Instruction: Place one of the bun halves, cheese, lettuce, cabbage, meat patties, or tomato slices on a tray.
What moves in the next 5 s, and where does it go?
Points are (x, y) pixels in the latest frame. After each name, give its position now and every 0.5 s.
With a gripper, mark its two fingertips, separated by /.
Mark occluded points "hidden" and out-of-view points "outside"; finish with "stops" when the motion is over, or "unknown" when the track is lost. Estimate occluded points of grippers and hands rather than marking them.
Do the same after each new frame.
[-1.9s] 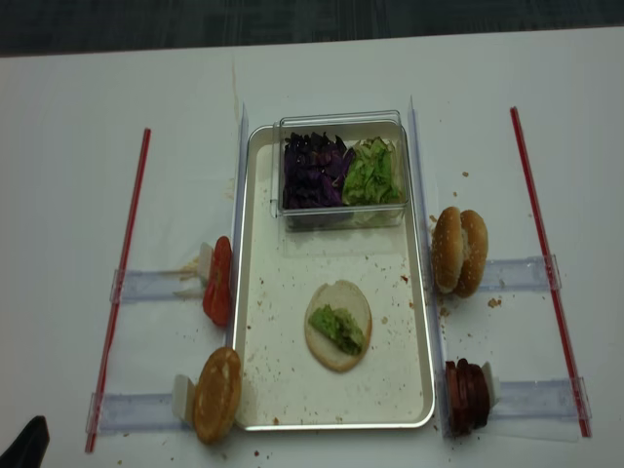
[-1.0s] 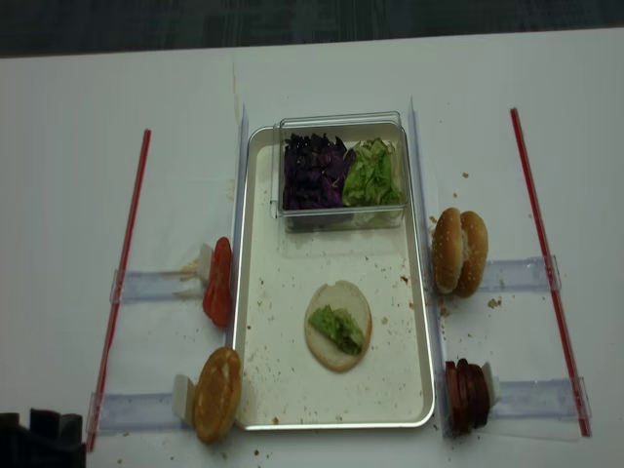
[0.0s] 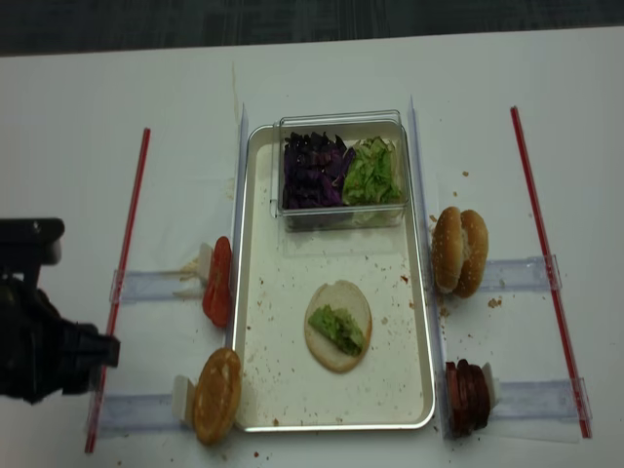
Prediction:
red tomato slice: (221, 280) (221, 280) (221, 280) (221, 280) (221, 280) (221, 280) (221, 280) (231, 280) (281, 278) (331, 277) (336, 297)
black robot gripper: (96, 389)/(34, 402) (121, 270)/(70, 270) (137, 261)/(89, 261) (215, 275)/(171, 270) (250, 285)/(208, 277) (244, 290)/(210, 281) (229, 289)/(216, 287) (236, 288)/(227, 286) (287, 287)/(278, 285) (337, 285)/(329, 284) (342, 303)/(334, 301)

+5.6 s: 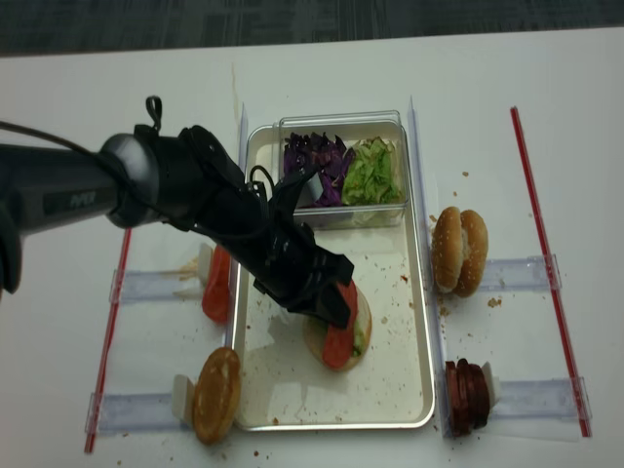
black robot gripper: (345, 327)/(336, 324) (348, 325)/(332, 323) (351, 324)/(328, 322) (350, 318)/(323, 317) (339, 302)/(313, 303) (322, 280)/(299, 283) (296, 272)/(269, 271) (270, 267)/(236, 261) (243, 261)/(204, 250) (171, 236)/(111, 234) (136, 242)/(65, 246)

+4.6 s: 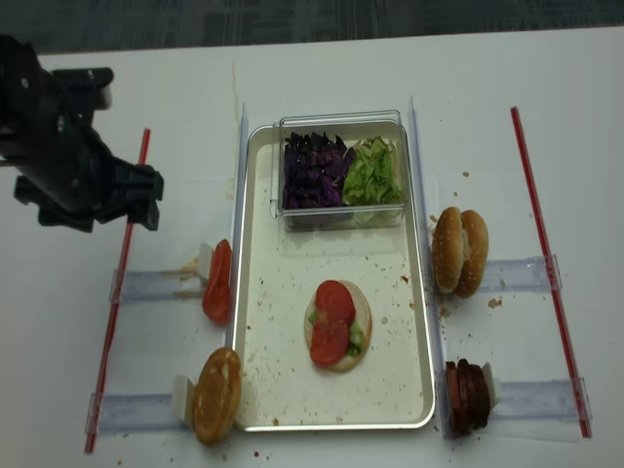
black robot gripper: (155, 230)/(90, 231) (131, 245)/(59, 250) (115, 356)/(36, 360) (98, 423)/(11, 435) (84, 435)/(3, 451) (70, 409)/(18, 424) (55, 415)/(49, 415) stops

